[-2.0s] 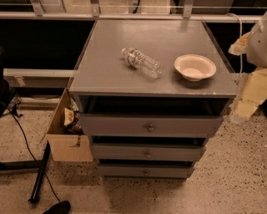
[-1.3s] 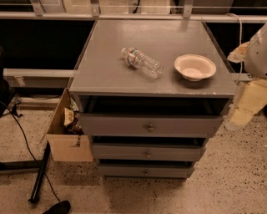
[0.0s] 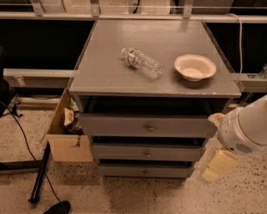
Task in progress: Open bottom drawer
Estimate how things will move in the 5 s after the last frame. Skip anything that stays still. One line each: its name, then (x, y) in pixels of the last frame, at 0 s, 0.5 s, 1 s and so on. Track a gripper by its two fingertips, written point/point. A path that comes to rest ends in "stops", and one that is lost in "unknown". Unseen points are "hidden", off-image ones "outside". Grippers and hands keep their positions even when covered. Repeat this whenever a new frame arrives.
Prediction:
robot gripper with yellow fingers: (208, 118)/(202, 181) (208, 121)/(203, 183) (206, 128)/(205, 188) (207, 137)/(205, 194) (206, 148)/(203, 200) (200, 158)/(199, 207) (198, 159)/(198, 208) (191, 162)/(192, 207) (187, 165)/(187, 208) (185, 169)/(184, 208) (185, 171)/(184, 209)

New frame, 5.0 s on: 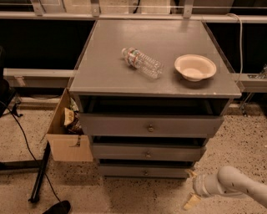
robot gripper with yellow fingers: (185, 171)/(184, 209) (182, 172)/(182, 210) (176, 173)/(176, 211) (176, 172)/(176, 210) (176, 171)/(176, 209) (174, 169)/(174, 205) (171, 166)/(173, 202) (170, 163)/(171, 198) (171, 161)/(169, 194) (171, 160)/(167, 191) (172, 160)/(167, 188)

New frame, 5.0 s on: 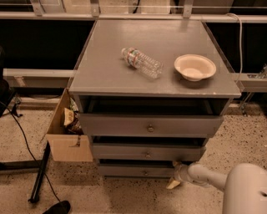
robot gripper with yellow fingers: (172, 160)/(167, 188) (173, 160)/(167, 188) (175, 161)/(168, 189) (174, 162)/(167, 190) (174, 163)/(166, 191) (174, 164)/(167, 191) (176, 164)/(168, 192) (176, 164)/(168, 193) (177, 165)/(170, 194) (178, 167)/(172, 197) (181, 170)/(174, 200)

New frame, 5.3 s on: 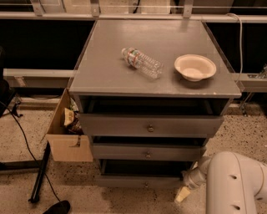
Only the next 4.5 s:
grey bottom drawer: (146, 174) (146, 175) (146, 176) (146, 176) (146, 176) (146, 176) (146, 177) (146, 179) (146, 181) (146, 183)
robot gripper with yellow fingers: (182, 172)/(176, 203) (183, 175)/(178, 205) (181, 175)/(176, 206) (176, 175)/(173, 206) (171, 175)/(170, 207) (171, 176)/(170, 208) (171, 178)/(170, 210) (174, 181)/(173, 211) (178, 185)/(176, 212) (180, 188)/(178, 212)

